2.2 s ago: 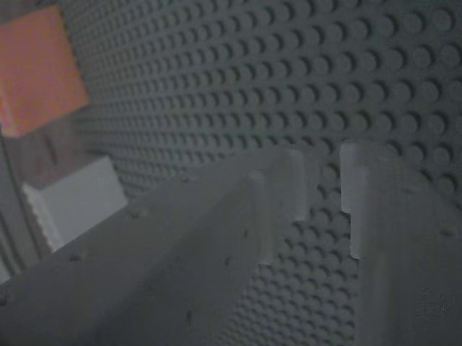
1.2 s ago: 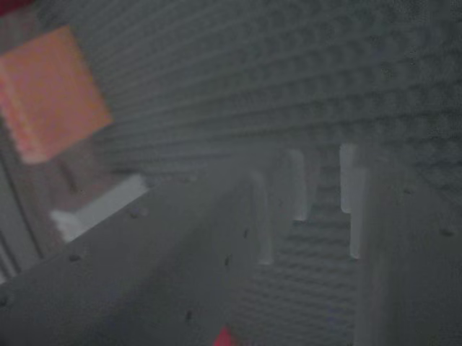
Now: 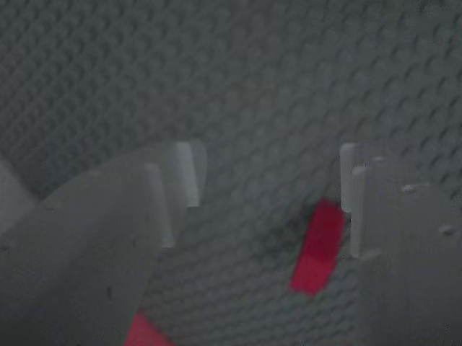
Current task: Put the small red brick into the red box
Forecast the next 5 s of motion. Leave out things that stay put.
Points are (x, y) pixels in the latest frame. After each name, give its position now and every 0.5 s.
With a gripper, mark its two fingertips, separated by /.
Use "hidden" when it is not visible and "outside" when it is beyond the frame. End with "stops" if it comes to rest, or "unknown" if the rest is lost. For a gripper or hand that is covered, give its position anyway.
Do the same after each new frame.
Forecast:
small red brick: (318, 247) (303, 233) (288, 218) (273, 203) (248, 176) (236, 148) (255, 124) (301, 125) (287, 167) (294, 178) (297, 185)
white robot gripper: (199, 166)/(345, 173) (179, 166)/(345, 173) (158, 167)/(345, 173) (137, 167)/(345, 173) (137, 167)/(345, 173) (146, 167)/(345, 173) (171, 166)/(345, 173) (207, 167)/(345, 173) (218, 167)/(345, 173) (247, 169)/(345, 173) (264, 169)/(345, 173)

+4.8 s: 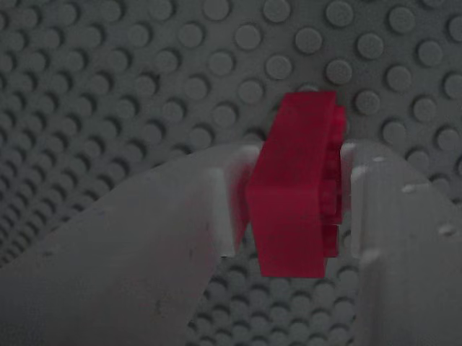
small red brick: (297, 185) (297, 185) (297, 185) (297, 185) (297, 185) (343, 138) (401, 81) (435, 46) hidden hidden hidden
white robot gripper: (264, 169)/(345, 173) (264, 169)/(345, 173) (264, 169)/(345, 173) (264, 169)/(345, 173) (264, 169)/(345, 173) (280, 171)/(345, 173) (299, 172)/(345, 173) (311, 173)/(345, 173) stops

